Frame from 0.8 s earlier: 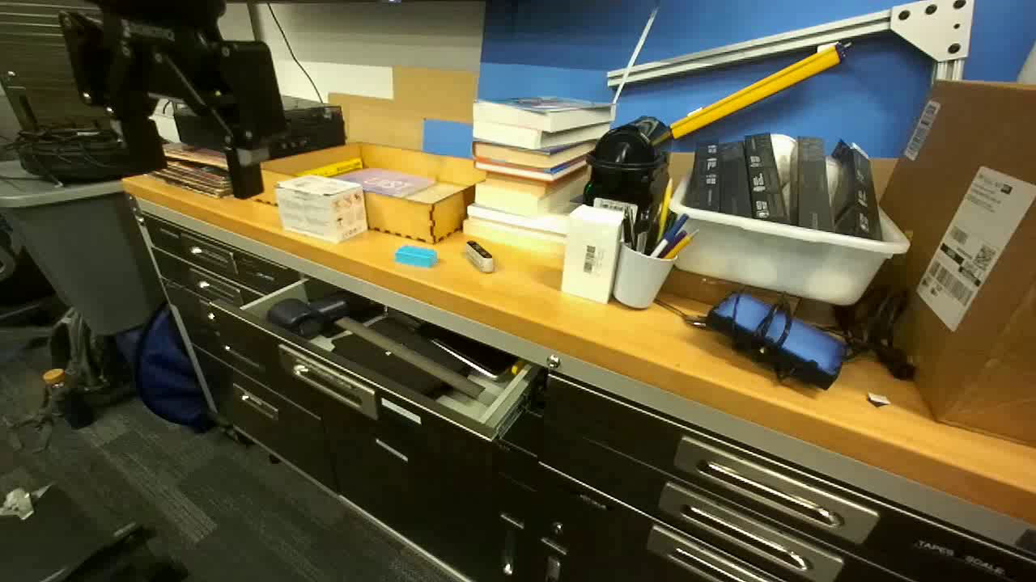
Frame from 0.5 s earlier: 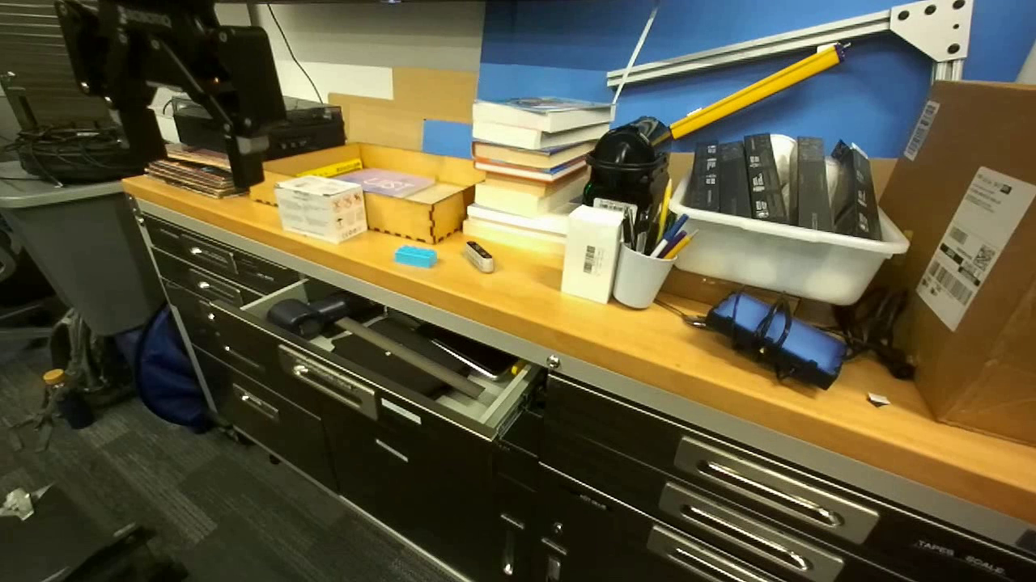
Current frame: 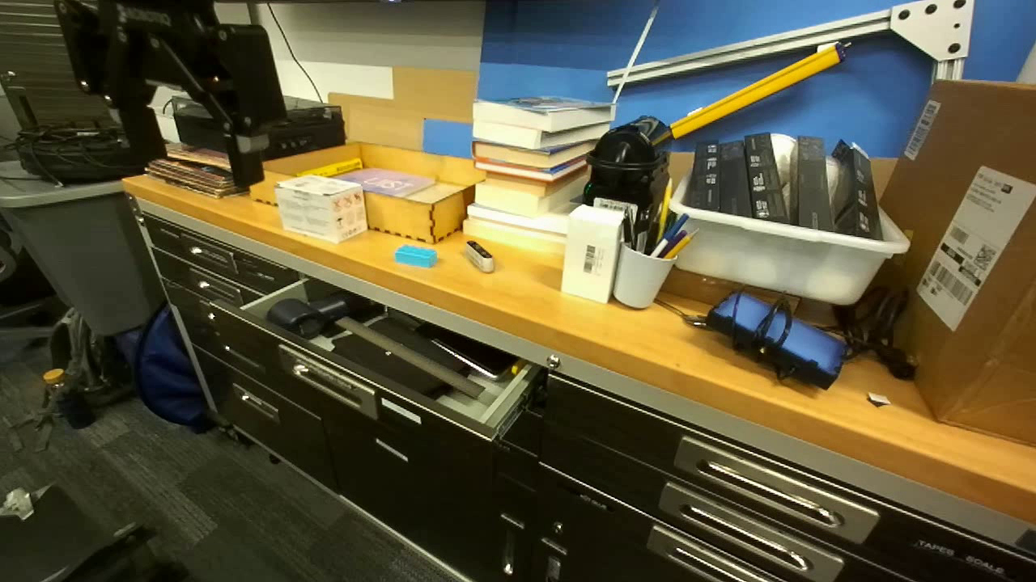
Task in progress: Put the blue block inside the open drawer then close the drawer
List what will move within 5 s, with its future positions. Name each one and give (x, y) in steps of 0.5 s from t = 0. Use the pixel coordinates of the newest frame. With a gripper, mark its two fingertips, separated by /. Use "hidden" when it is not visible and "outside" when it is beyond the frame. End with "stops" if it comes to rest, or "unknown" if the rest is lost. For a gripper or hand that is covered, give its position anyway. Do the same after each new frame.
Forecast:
gripper: (251, 185)/(160, 164) (251, 185)/(160, 164) (252, 188)/(161, 167) (320, 167)/(249, 168) (369, 184)/(320, 195) (409, 205)/(372, 214) (398, 249)/(363, 254) (395, 260)/(359, 258) (394, 263)/(355, 260) (409, 261)/(370, 256) (437, 247)/(396, 245)

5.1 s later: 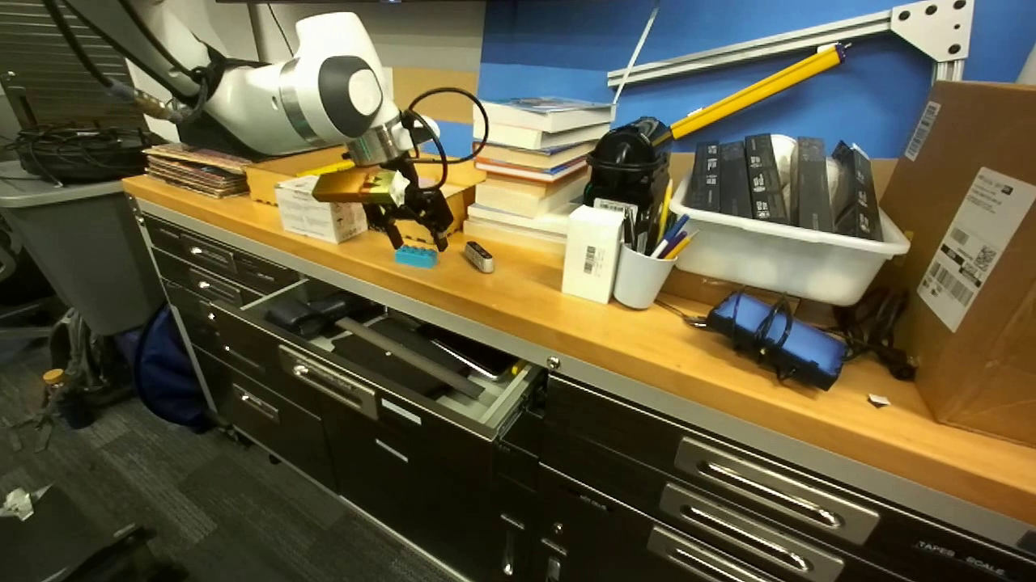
blue block: (416, 255) (411, 254) (403, 266) (382, 313) (378, 344) (379, 351) (379, 351) (392, 340) hidden hidden hidden
black drawer with metal handle: (390, 367) (390, 367) (390, 367) (390, 367) (390, 367) (390, 367) (390, 367) (401, 361) (414, 349) stops
gripper: (443, 249)/(401, 247) (435, 259)/(399, 256) (427, 270)/(395, 267) (408, 318)/(377, 313) (399, 337)/(362, 327) (391, 343)/(350, 331) (367, 389)/(325, 374) (380, 401)/(340, 385) (408, 370)/(377, 355) (416, 357)/(389, 343) (401, 349)/(367, 336)

